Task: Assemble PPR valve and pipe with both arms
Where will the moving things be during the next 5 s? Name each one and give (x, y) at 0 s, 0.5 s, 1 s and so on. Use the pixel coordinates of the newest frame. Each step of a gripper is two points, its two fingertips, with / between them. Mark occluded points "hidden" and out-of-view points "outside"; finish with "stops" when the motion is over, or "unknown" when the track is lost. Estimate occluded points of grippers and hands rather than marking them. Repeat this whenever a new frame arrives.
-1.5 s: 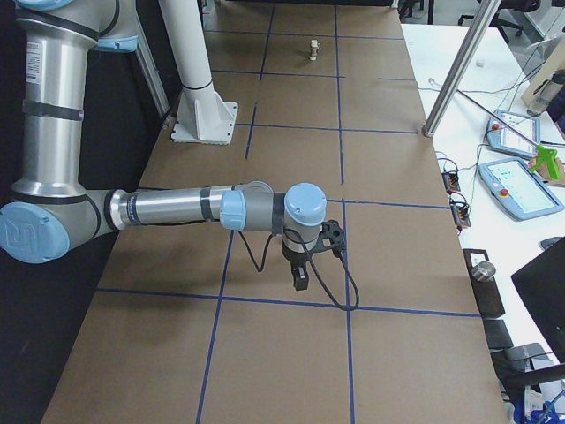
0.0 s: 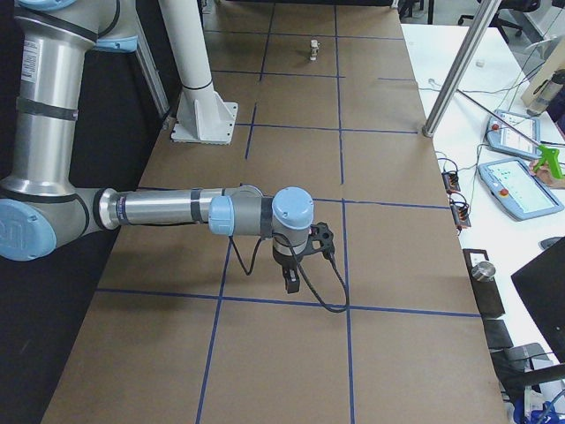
white and brass PPR valve: (314, 49) (314, 49) (314, 49) (314, 49) (314, 49) (314, 49) (315, 49) (317, 49) (313, 67) (305, 93) (297, 118)
robot's left gripper: outside (309, 9)/(310, 16) (310, 27)/(312, 35) (315, 35)/(316, 43) (314, 41)/(314, 49) (312, 44)/(313, 50) (314, 46)/(314, 50) (319, 46)/(320, 49) (310, 70)/(310, 73) (297, 100)/(298, 104) (295, 109)/(296, 114)

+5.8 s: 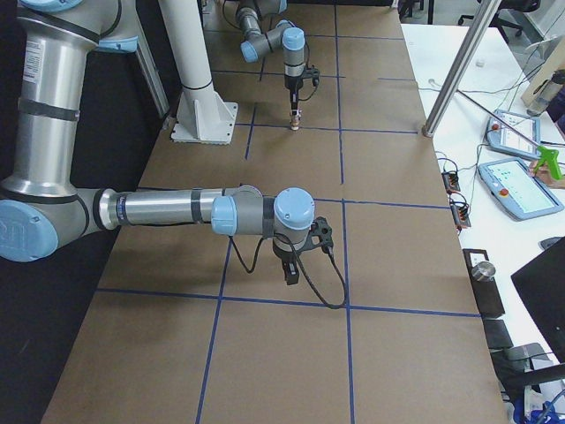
small metal pipe fitting: hidden hidden hidden hidden (289, 238) (289, 238) (289, 238) (289, 238) (289, 238) (291, 236) (294, 210)
robot's left gripper: (294, 111)/(294, 115) (294, 111)/(294, 116) (294, 107)/(294, 117) (294, 104)/(294, 115) (294, 91)/(294, 101) (294, 80)/(294, 88) (293, 77)/(294, 85) stops
robot's right gripper: (282, 248)/(288, 277) (282, 248)/(288, 277) (282, 248)/(288, 277) (281, 246)/(288, 275) (286, 225)/(292, 251) (283, 216)/(288, 239) (282, 222)/(288, 243) (286, 223)/(292, 243) (286, 227)/(291, 245) (289, 234)/(291, 240) (294, 216)/(295, 222)

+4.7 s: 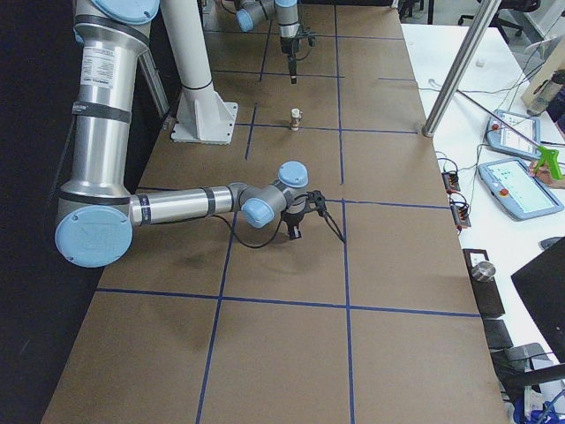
small metal pipe fitting: (292, 234) (296, 198) (297, 161) (298, 123) (298, 99) (297, 102) stops
robot's left gripper: (294, 76)/(294, 84) (295, 73)/(295, 81) (295, 65)/(296, 72) (296, 59)/(296, 68) stops
robot's right gripper: (291, 231)/(293, 237) (294, 202)/(296, 209) (299, 145)/(298, 151) (298, 98)/(296, 103) (299, 96)/(297, 100) (297, 102)/(294, 106) (296, 103)/(293, 107) stops

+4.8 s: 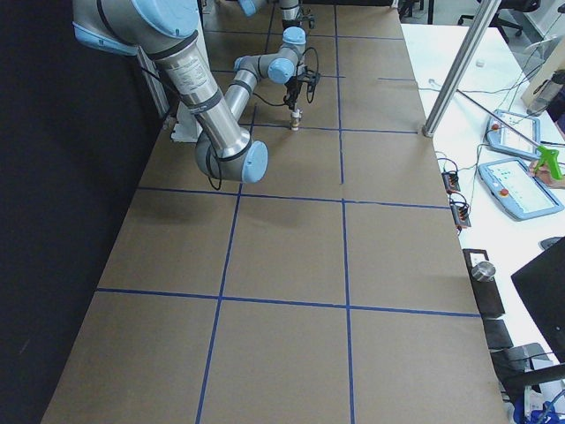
robot's left gripper: (296, 56)/(295, 65) (296, 56)/(295, 64) (296, 55)/(295, 63) (297, 53)/(296, 61) (301, 44)/(297, 52) (308, 25)/(303, 33) (318, 6)/(311, 13) outside outside outside outside
robot's right gripper: (294, 105)/(291, 109) (293, 105)/(290, 110) (294, 102)/(289, 110) (294, 91)/(286, 106) (295, 101)/(287, 118) (294, 132)/(290, 151) (297, 165)/(296, 187) (307, 214)/(310, 240) (299, 244)/(304, 274) (294, 248)/(300, 277) (292, 251)/(297, 281)

